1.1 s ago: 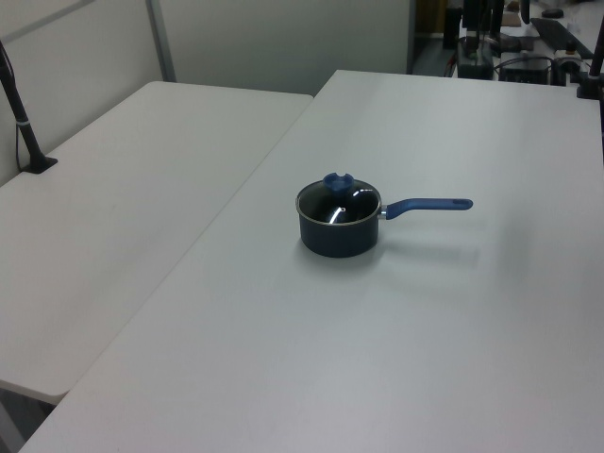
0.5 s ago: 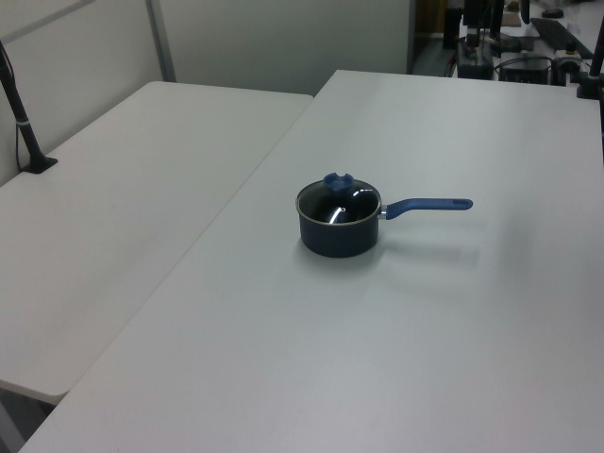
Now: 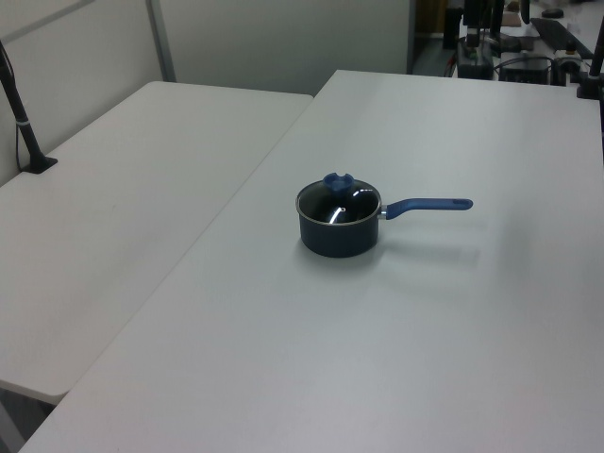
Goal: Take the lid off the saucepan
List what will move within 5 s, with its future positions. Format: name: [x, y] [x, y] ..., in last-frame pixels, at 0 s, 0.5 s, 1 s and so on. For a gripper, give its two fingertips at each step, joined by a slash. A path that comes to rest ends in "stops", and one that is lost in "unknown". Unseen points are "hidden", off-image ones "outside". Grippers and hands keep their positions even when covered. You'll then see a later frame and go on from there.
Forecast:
glass lid with blue knob: [339, 200] [339, 200] [339, 200] [339, 200] [339, 200] [339, 200] [339, 200] [339, 200] [337, 202] [334, 200] [342, 179]
robot gripper: [472, 47]/[484, 32] [472, 47]/[484, 32] [474, 48]/[483, 32] [467, 56]/[474, 39] [449, 74]/[457, 57] [376, 107]/[396, 88] [340, 152]/[362, 132] [327, 186]/[348, 164] [327, 201]/[345, 182] [325, 201]/[340, 187] [333, 179]/[347, 168]

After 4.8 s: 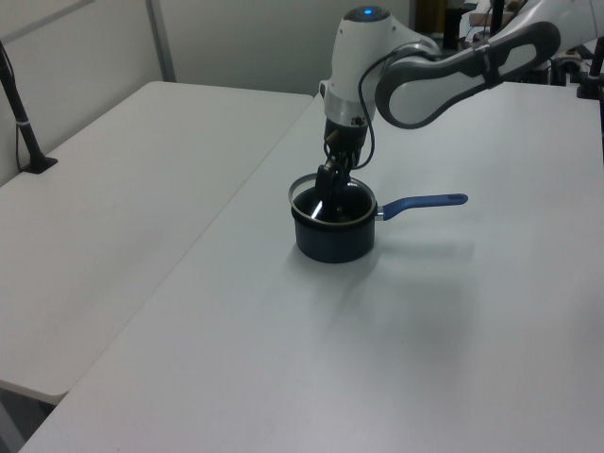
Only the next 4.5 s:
glass lid with blue knob: [332, 197] [357, 154] [394, 118] [440, 105] [454, 144] [452, 170] [453, 178] stops
robot gripper: [322, 198]/[337, 187] [349, 152]/[362, 140] [388, 115]/[398, 104] [439, 103]/[443, 92] [456, 142]/[455, 131] [456, 168]/[453, 156] [457, 176]/[453, 163] [453, 152]/[453, 136] [463, 75]/[473, 59] [496, 36]/[514, 24]

